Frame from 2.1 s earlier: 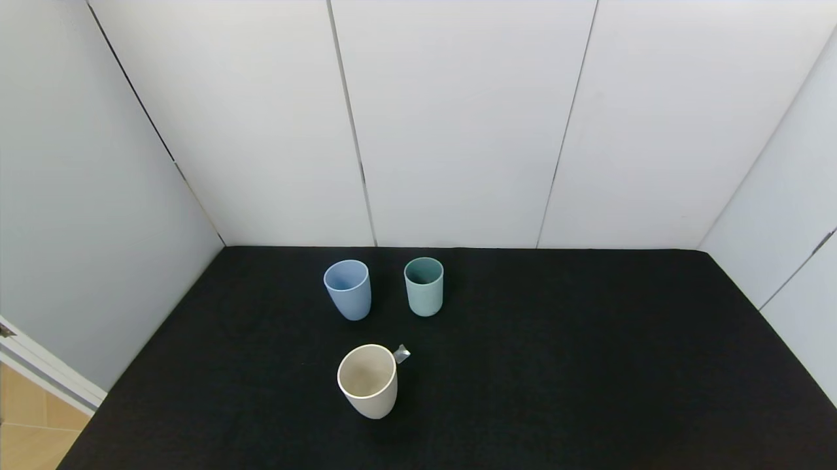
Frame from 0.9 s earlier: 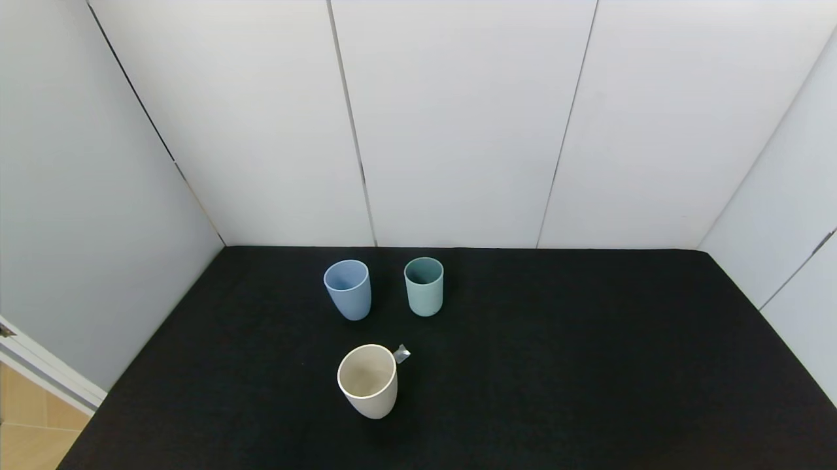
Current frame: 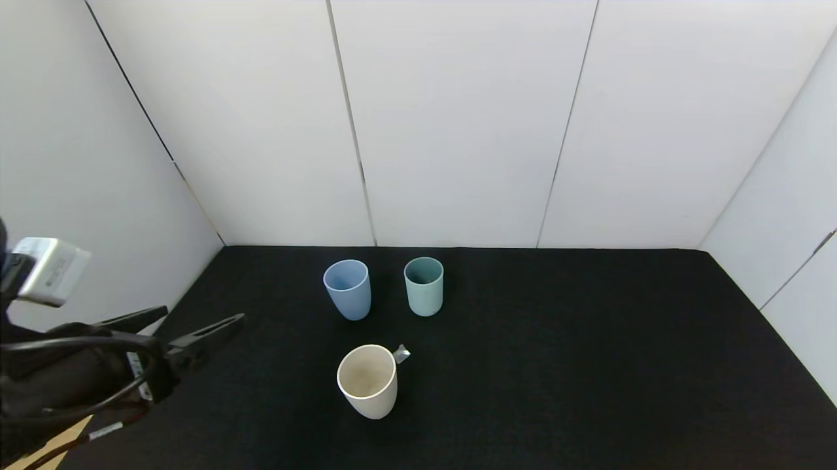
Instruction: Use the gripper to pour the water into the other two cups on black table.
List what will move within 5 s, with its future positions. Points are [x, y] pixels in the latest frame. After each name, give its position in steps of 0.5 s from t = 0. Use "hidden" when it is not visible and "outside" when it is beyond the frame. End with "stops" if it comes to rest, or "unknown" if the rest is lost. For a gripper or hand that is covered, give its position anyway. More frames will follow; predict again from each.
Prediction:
robot's left gripper: [177, 325] [249, 330] [280, 319] [301, 319] [313, 309] [327, 299] [337, 294] [343, 294] [345, 294] [344, 294] [340, 286]

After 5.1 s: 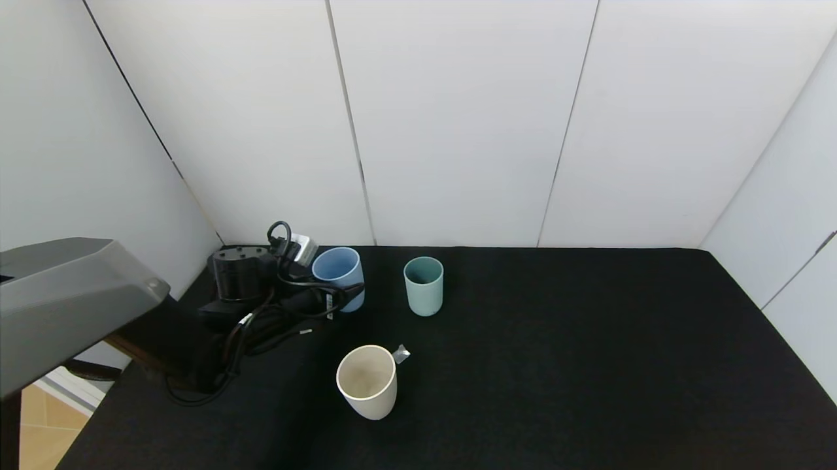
light blue cup: [339, 278] [306, 277] [257, 290] [240, 326] [245, 350] [255, 348] [265, 338] [279, 337] [289, 335] [298, 331] [304, 326]
robot's left gripper: [336, 285] [302, 285] [251, 300] [234, 339] [239, 371] [249, 363] [257, 344] [266, 346] [272, 341] [277, 336] [283, 332]

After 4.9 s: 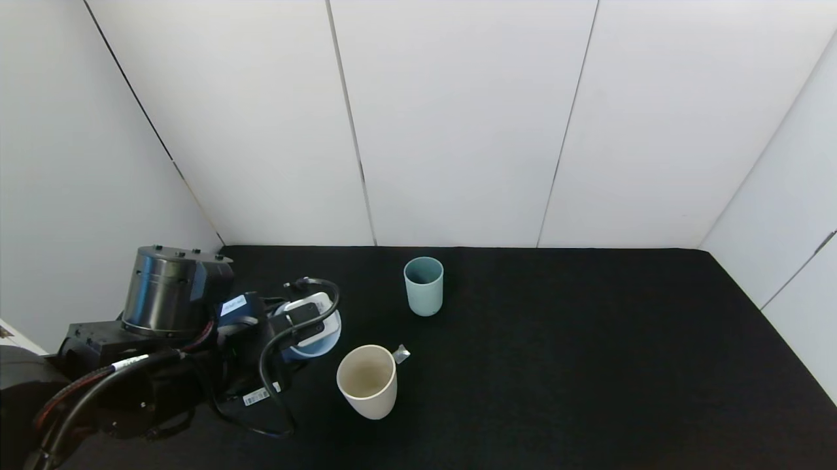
light blue cup: [303, 328] [307, 322] [314, 319] [317, 314] [320, 307] [324, 305] [329, 300] [335, 296] [347, 275] [364, 239] [378, 222]
robot's left gripper: [283, 333] [289, 323] [292, 318] [290, 313] [292, 305] [295, 306] [304, 315] [311, 313] [332, 276] [349, 238] [370, 227]

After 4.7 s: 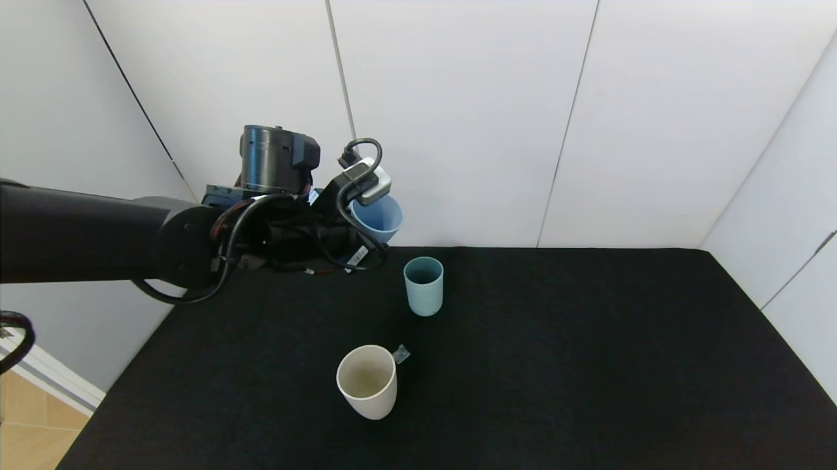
light blue cup: [373, 222] [383, 223] [389, 223] [390, 224] [395, 227] [402, 231] [410, 232] [412, 232] [412, 230] [399, 229] [368, 240]
robot's left gripper: [360, 229] [374, 231] [370, 236] [369, 231] [373, 228] [382, 230] [382, 229] [385, 225] [386, 222] [379, 227] [353, 243]

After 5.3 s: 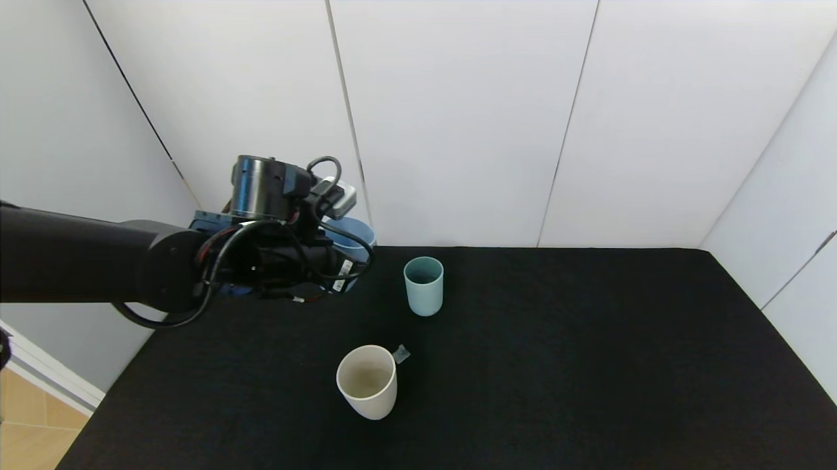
light blue cup: [343, 253] [326, 250] [309, 247] [314, 265] [320, 280] [322, 286] [323, 289] stops
robot's left gripper: [333, 256] [289, 244] [289, 244] [312, 271] [318, 285] [320, 289] [321, 293] [321, 293] [314, 285] [294, 262] [248, 263]

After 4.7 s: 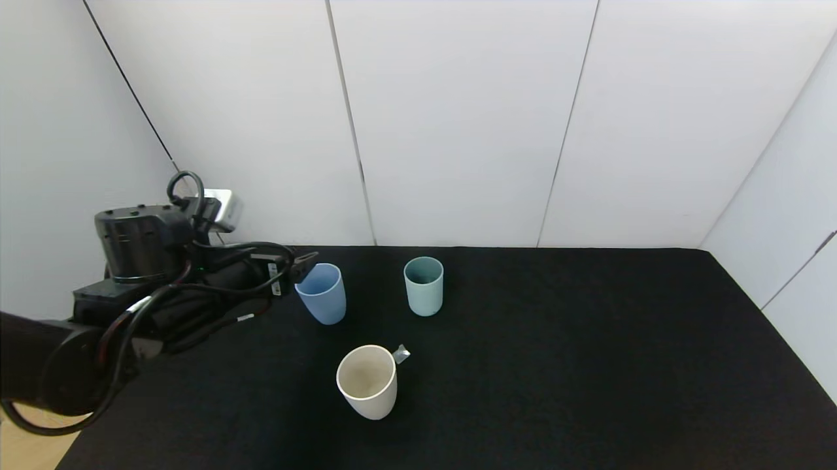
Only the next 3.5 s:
robot's left gripper: [275, 259] [215, 280] [158, 345] [107, 397] outside outside outside outside

